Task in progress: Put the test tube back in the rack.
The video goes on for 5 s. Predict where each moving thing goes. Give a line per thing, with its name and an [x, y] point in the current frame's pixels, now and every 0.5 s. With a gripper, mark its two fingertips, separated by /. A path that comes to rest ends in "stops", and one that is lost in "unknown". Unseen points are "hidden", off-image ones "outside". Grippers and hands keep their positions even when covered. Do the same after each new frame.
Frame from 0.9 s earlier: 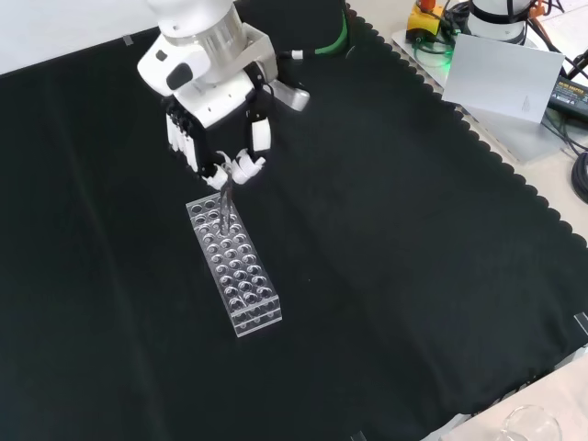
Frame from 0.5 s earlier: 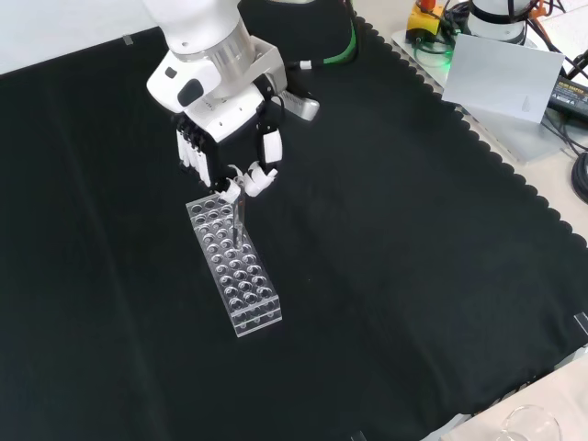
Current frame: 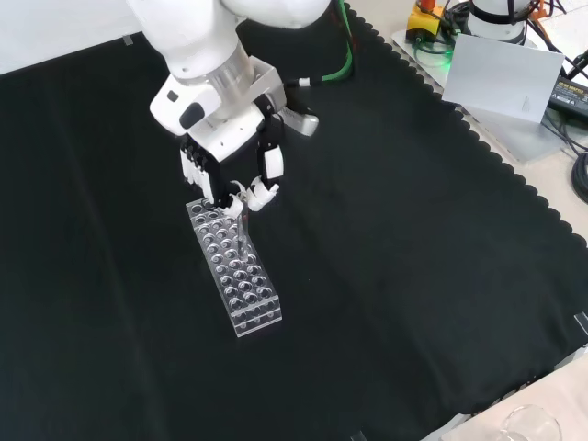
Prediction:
clear test tube: [243, 228] [242, 242] [240, 241] [239, 240] [241, 244] [241, 250] [240, 258] [241, 264] [241, 270] [244, 276] [241, 277]
white and black robot gripper: [236, 210]/[253, 204] [234, 226]/[251, 220] [234, 225]/[250, 219] [233, 224]/[249, 218] [235, 227]/[251, 221] [233, 233]/[250, 227] [233, 241]/[248, 236] [233, 249]/[249, 243] [234, 257]/[250, 251] [237, 262]/[253, 256] [207, 274]/[259, 257]

